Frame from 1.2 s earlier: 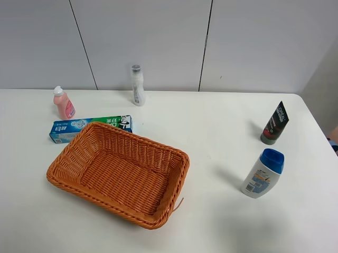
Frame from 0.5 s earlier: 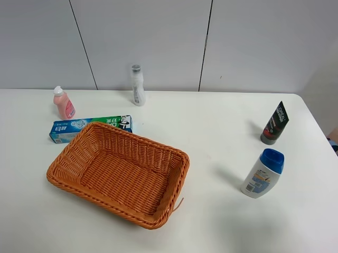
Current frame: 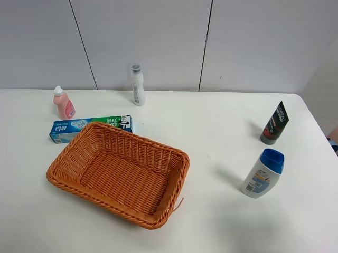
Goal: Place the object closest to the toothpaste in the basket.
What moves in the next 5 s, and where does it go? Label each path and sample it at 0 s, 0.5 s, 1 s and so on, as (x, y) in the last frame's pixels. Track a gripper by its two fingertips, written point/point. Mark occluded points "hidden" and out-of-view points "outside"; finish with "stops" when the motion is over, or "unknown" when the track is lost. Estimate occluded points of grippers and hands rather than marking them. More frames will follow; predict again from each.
pink bottle: (64, 104) (64, 104) (64, 104) (64, 104) (64, 104) (64, 104) (61, 101) (46, 81) (51, 83) (85, 126) (88, 160)
black robot gripper: outside outside (40, 69)/(47, 79) (53, 81)/(57, 90) (68, 89)/(71, 96) (74, 90)/(77, 97) (76, 95)/(77, 98) (64, 76)/(64, 77) (69, 75)/(68, 74) (102, 117)/(100, 113) (109, 145)/(106, 137)

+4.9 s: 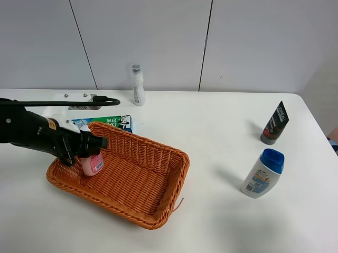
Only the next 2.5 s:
pink bottle: (90, 153) (87, 171) (91, 169) stops
black robot gripper: (107, 143)/(105, 138) (87, 125)/(84, 117) (17, 62)/(19, 69) outside outside outside

